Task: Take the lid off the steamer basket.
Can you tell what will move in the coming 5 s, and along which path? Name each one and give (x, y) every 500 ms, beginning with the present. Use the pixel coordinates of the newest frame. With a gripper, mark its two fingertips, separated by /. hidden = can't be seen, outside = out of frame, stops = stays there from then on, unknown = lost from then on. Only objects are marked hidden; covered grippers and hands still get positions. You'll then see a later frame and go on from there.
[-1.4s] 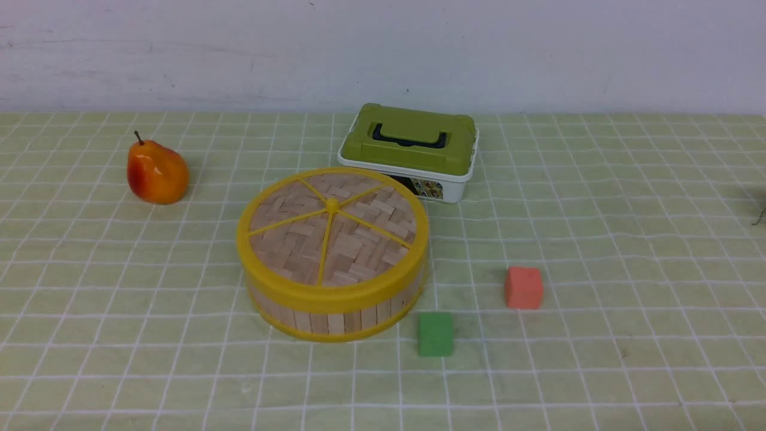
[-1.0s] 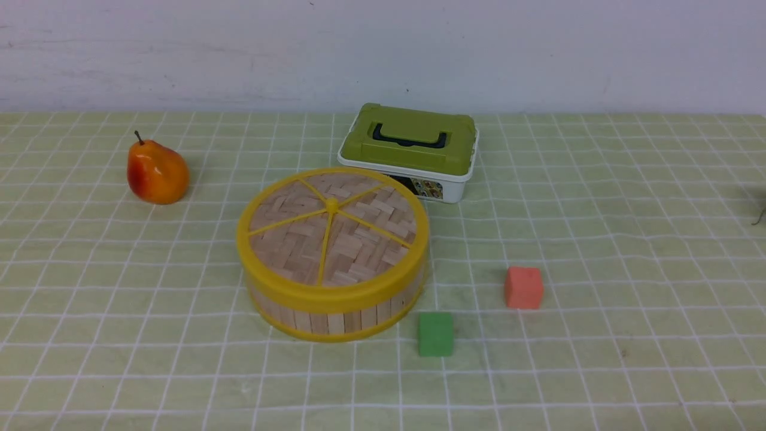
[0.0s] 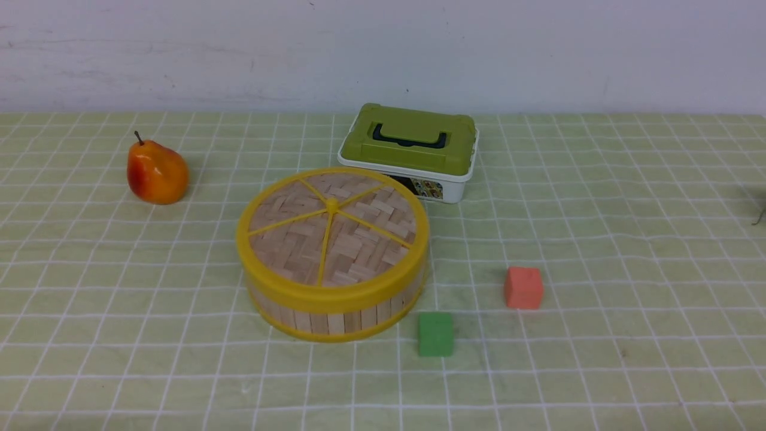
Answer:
woven steamer lid with yellow rim: (333, 233) (333, 233) (333, 233) (333, 233) (333, 233) (333, 233) (332, 234) (330, 237) (312, 221) (270, 177) (227, 133)
robot's left gripper: outside outside outside (136, 74)/(136, 74) (309, 136)/(309, 136) (339, 174)/(373, 184) (333, 191)/(359, 197) (331, 203)/(350, 207) (331, 204)/(342, 206) (325, 155)/(337, 157) (232, 88)/(244, 90)

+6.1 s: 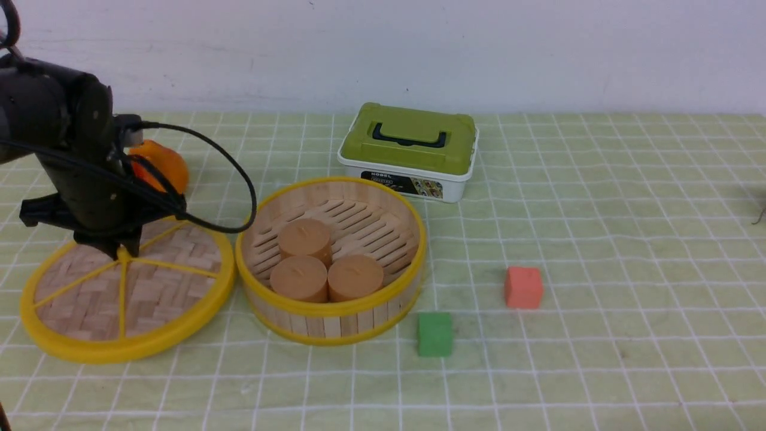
woven steamer lid with yellow rim: (128, 284) (139, 295) stops
robot's left gripper: (129, 247)/(141, 246) (141, 264)/(153, 262) (142, 265)/(163, 262) (61, 119)/(102, 110) outside outside outside outside outside stops

